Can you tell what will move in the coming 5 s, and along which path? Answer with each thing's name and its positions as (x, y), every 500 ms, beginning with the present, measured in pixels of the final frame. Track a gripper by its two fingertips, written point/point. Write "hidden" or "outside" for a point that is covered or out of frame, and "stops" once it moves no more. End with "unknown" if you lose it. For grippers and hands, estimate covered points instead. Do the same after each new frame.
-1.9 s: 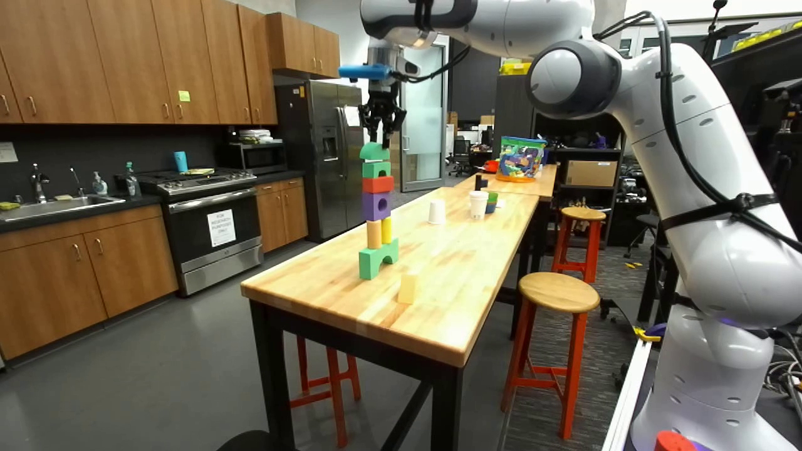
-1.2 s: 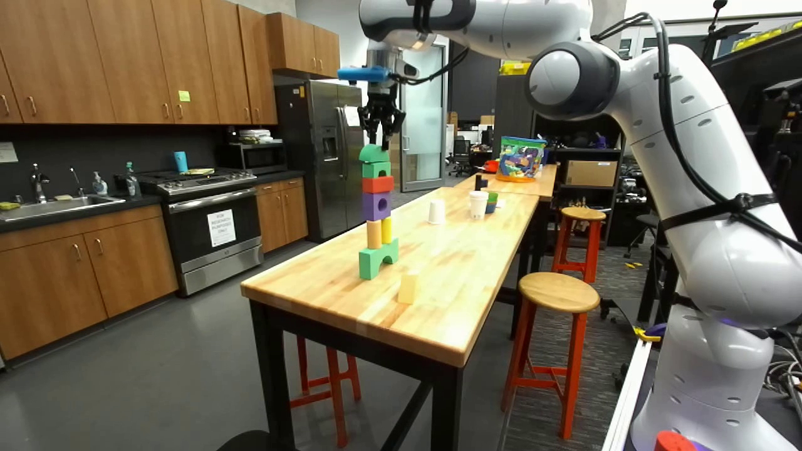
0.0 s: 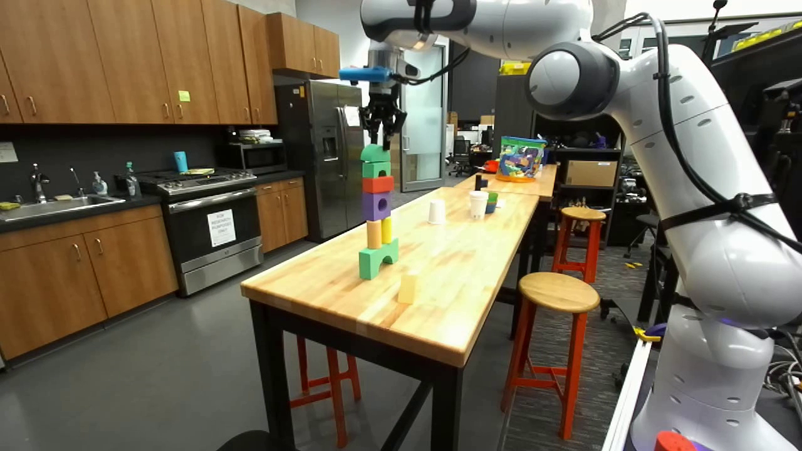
gripper: (386, 150)/(375, 148) (387, 150)/(376, 148) (386, 150)/(375, 148) (390, 149)/(372, 146) (392, 148)/(370, 145) (400, 121)/(372, 115) (415, 106)/(383, 99) (421, 114)/(388, 106) (421, 115)/(387, 108) (423, 119)/(393, 113) (427, 120)/(401, 115)

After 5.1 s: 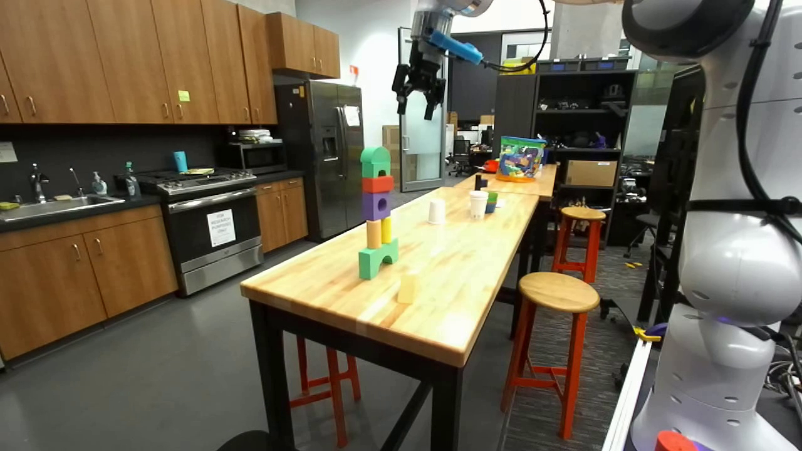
gripper: (427, 121)/(402, 116) (437, 128)/(425, 123) (457, 133)/(448, 131) (465, 142)/(451, 139) (466, 144)/(451, 140) (472, 162)/(457, 160) (477, 170)/(462, 167) (478, 172)/(462, 168) (477, 174)/(462, 170) (480, 181)/(461, 178) (479, 186)/(459, 182)

